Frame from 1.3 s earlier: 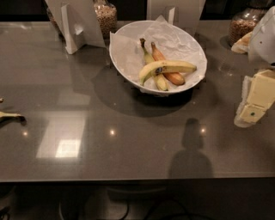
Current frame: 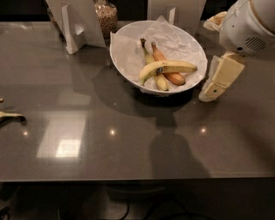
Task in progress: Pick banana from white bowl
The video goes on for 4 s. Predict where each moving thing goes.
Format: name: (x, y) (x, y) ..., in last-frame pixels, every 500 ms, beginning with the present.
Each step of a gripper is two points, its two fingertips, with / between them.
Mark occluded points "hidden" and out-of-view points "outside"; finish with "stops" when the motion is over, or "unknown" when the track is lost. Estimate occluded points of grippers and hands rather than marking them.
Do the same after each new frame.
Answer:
large yellow banana: (166, 69) (166, 69) (166, 69) (166, 69) (166, 69) (167, 69) (167, 68) (168, 66) (170, 65)
robot gripper: (205, 99)/(205, 25) (183, 82)/(185, 17) (162, 68)/(166, 22) (158, 63)/(160, 39) (158, 67)/(160, 47) (161, 74)/(164, 52) (164, 75)/(166, 56) (167, 71)/(168, 57) (171, 70)/(171, 55)

